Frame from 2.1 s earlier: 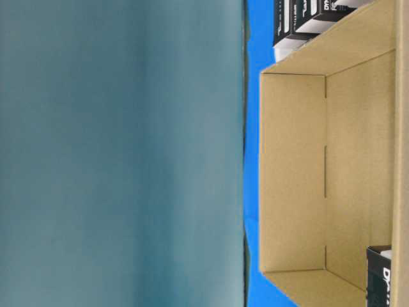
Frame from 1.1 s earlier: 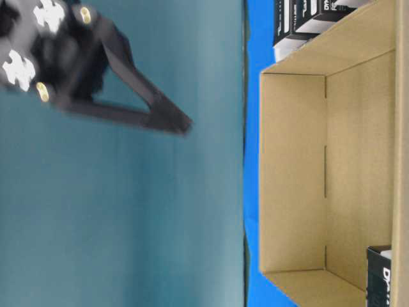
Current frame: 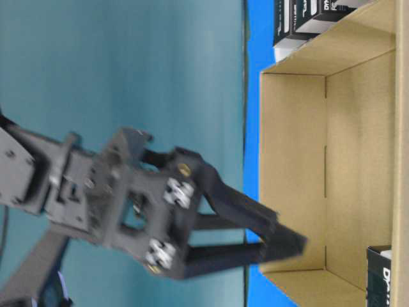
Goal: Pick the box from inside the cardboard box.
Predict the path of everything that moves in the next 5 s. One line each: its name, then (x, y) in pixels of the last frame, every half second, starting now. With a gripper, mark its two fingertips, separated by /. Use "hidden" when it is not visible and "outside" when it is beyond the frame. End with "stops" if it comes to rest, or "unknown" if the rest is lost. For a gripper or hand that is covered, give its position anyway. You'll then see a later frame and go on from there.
small black and white Dynamixel box: (387, 283) (387, 283) (387, 283) (387, 283) (387, 284) (379, 280) (368, 275) (364, 271) (365, 270) (368, 273) (375, 277)
black robot gripper: (305, 245)/(277, 218) (361, 299)/(328, 265) (380, 302)/(356, 274) (391, 304)/(374, 281) (390, 304)/(374, 282) (382, 302)/(361, 273) (364, 288)/(344, 261) (356, 279)/(335, 261) (378, 285)/(346, 270) (401, 287)/(367, 268) (408, 303)/(383, 282)

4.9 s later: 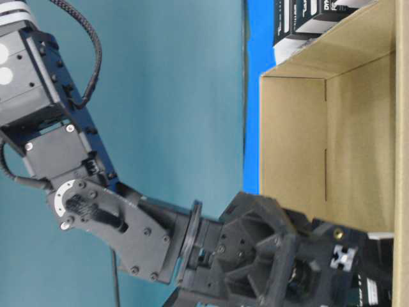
small black and white Dynamixel box: (374, 277) (377, 278) (347, 276) (141, 174) hidden hidden hidden hidden hidden hidden hidden
black robot gripper: (408, 304)/(380, 281) (408, 301)/(393, 283) (372, 296)/(355, 278) (162, 177)/(157, 171) outside outside outside outside outside outside outside

